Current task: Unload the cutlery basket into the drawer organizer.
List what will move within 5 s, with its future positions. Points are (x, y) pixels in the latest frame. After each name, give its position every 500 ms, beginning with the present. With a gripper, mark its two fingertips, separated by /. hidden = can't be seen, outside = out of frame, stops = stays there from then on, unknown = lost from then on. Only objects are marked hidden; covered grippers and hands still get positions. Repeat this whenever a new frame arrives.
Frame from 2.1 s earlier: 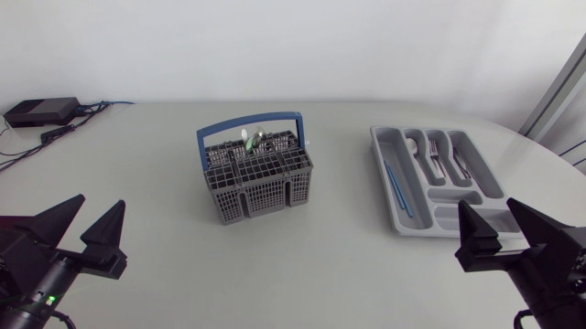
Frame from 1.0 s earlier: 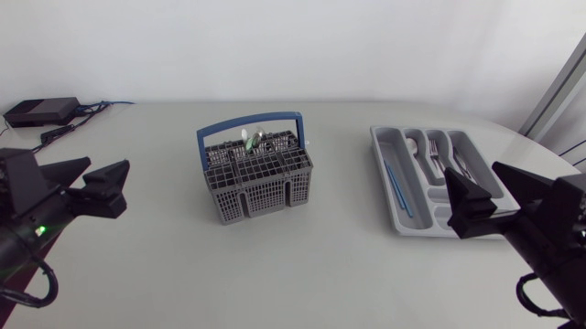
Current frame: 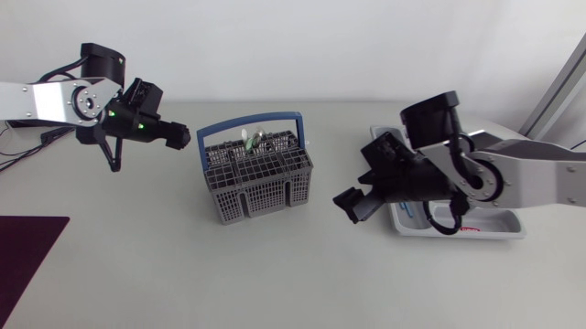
gray cutlery basket with blue handle: (257, 172) (261, 173) (271, 178) (277, 182) stops
metal spoon: (261, 149) (262, 150) (252, 167) (245, 177) (245, 177) (245, 177) (249, 182) (257, 189) (265, 192) stops
curved metal spoon: (258, 154) (260, 154) (256, 167) (254, 175) (254, 175) (254, 175) (257, 178) (264, 182) (271, 185) stops
green plastic spoon: (252, 154) (254, 154) (258, 168) (260, 175) (260, 175) (260, 175) (264, 178) (272, 180) (279, 180) stops
white plastic spoon: (247, 146) (248, 148) (249, 169) (250, 182) (250, 182) (250, 182) (256, 186) (269, 192) (280, 194) stops
robot's left gripper: (168, 137)/(197, 146) (190, 145)/(215, 155) (214, 170)/(235, 191) (193, 144)/(218, 169) (191, 134)/(216, 146) (217, 137)/(233, 145) (226, 162)/(232, 166) (224, 190)/(229, 195) (202, 170)/(208, 175) (219, 168)/(226, 177) (210, 186)/(217, 194)
robot's right gripper: (333, 203)/(360, 182) (296, 195)/(321, 175) (309, 165)/(335, 150) (322, 147)/(353, 131) (325, 199)/(356, 173) (321, 214)/(339, 198) (325, 204)/(327, 202) (333, 172)/(334, 172) (338, 168)/(341, 167) (354, 178)/(366, 171) (331, 204)/(343, 194)

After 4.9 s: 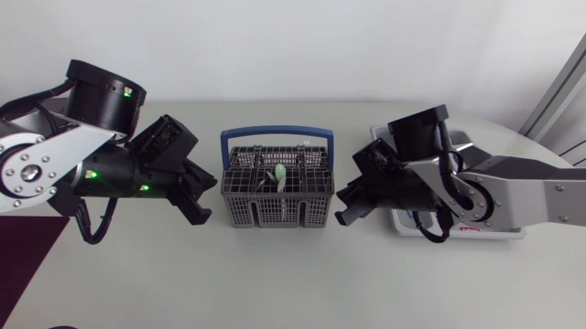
robot's left gripper: (213, 186)/(220, 194) (210, 182)/(217, 190) (210, 184)/(217, 192) (213, 185)/(220, 193) (232, 198)/(239, 207) (247, 194)/(256, 204) (244, 185)/(257, 201) (249, 184)/(263, 200) (250, 181)/(264, 197) (254, 185)/(261, 194) (255, 185)/(258, 190)
robot's right gripper: (337, 197)/(349, 188) (327, 209)/(339, 199) (339, 198)/(351, 190) (331, 199)/(343, 190) (350, 204)/(367, 191) (352, 215)/(373, 200) (351, 219)/(372, 204) stops

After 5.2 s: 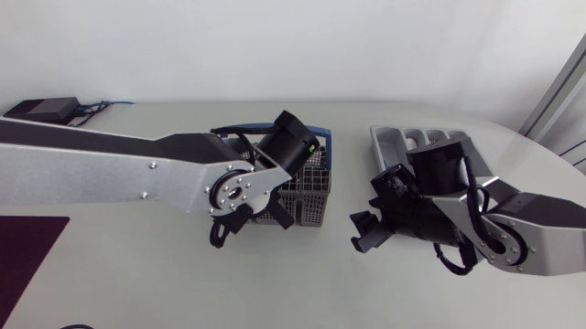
metal spoon: hidden hidden hidden hidden hidden (293, 159) (309, 176) (314, 182) (316, 183) (317, 183) (321, 193)
robot's left gripper: (255, 185)/(258, 190) (253, 176)/(257, 180) (249, 166)/(253, 171) (241, 161)/(246, 166) (246, 140)/(252, 145) (265, 145)/(270, 148) (288, 165)/(293, 167) (297, 170)/(302, 173) (298, 172)/(303, 175) (298, 173)/(302, 176) (274, 123)/(288, 126)
robot's right gripper: (350, 220)/(371, 205) (345, 223)/(365, 207) (319, 228)/(338, 209) (309, 229)/(329, 208) (310, 206)/(336, 180) (312, 205)/(340, 173) (299, 200)/(323, 170) (297, 196)/(312, 176) (303, 187)/(309, 179) (306, 179)/(307, 178) (307, 193)/(307, 193)

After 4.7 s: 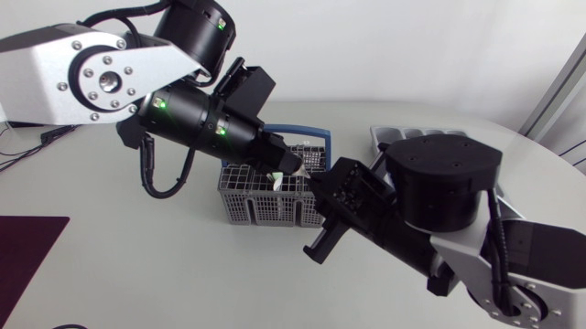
metal spoon: (317, 183) (323, 200) (402, 198) (431, 207) (455, 214) (463, 217) (463, 220) (463, 223) hidden hidden hidden
robot's left gripper: (296, 174)/(302, 177) (256, 96)/(276, 101) (261, 126)/(278, 155) (274, 152)/(279, 192) (274, 165)/(269, 205) (280, 172)/(269, 209) (280, 168)/(266, 204) (276, 168)/(259, 200) (270, 163)/(253, 193) stops
robot's right gripper: (306, 180)/(306, 180) (320, 201)/(320, 201) (394, 200)/(394, 199) (427, 215)/(427, 215) (453, 213)/(453, 213) (458, 228)/(458, 221) (456, 217)/(460, 197) (413, 225)/(419, 200) (378, 223)/(386, 196) (355, 225)/(363, 196) (352, 226)/(361, 197)

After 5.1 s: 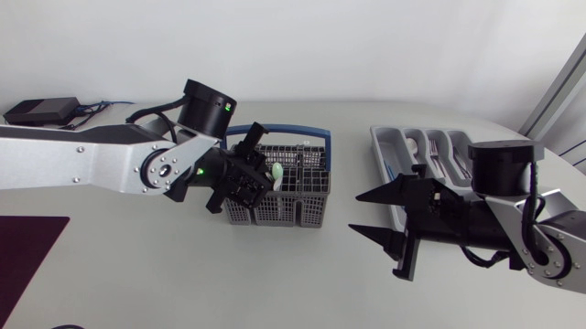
curved metal spoon: (271, 184) (271, 184) (271, 184) (270, 181) (268, 179) (266, 175) (263, 172) (263, 163) (263, 153) (281, 154) (296, 155)
robot's left gripper: (273, 166)/(256, 193) (274, 165)/(257, 192) (274, 165)/(257, 192) (273, 157)/(256, 186) (271, 153)/(260, 185) (267, 147)/(260, 183) (261, 162)/(261, 166) (259, 147)/(259, 151) (254, 139)/(254, 143) (266, 134)/(267, 138) (279, 146)/(282, 148)
robot's right gripper: (347, 228)/(356, 199) (330, 234)/(339, 205) (328, 236)/(337, 207) (327, 240)/(336, 211) (325, 239)/(334, 209) (315, 235)/(325, 204) (300, 230)/(311, 200) (298, 228)/(309, 197) (303, 213)/(318, 181) (308, 203)/(329, 171) (316, 186)/(343, 157)

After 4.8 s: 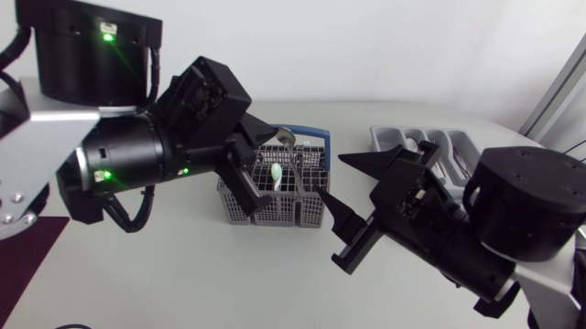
curved metal spoon: (291, 155) (303, 153) (315, 152) (321, 149) (321, 154) (332, 171) (379, 182) (422, 193) (444, 205) (460, 213) (461, 223)
robot's left gripper: (276, 141)/(278, 144) (288, 135)/(291, 137) (302, 139)/(305, 141) (307, 140)/(310, 143) (308, 141)/(311, 144) (296, 129)/(299, 131) (246, 67)/(294, 107) (263, 116)/(297, 163) (275, 156)/(290, 209) (277, 164)/(289, 217) (277, 170)/(286, 220)
robot's right gripper: (313, 188)/(339, 158) (311, 189)/(336, 163) (305, 179)/(326, 160) (310, 162)/(323, 150) (315, 160)/(316, 159) (316, 170)/(316, 170) (366, 189)/(366, 189) (418, 207)/(418, 207) (434, 211)/(434, 211) (462, 215)/(462, 215) (465, 222)/(465, 212)

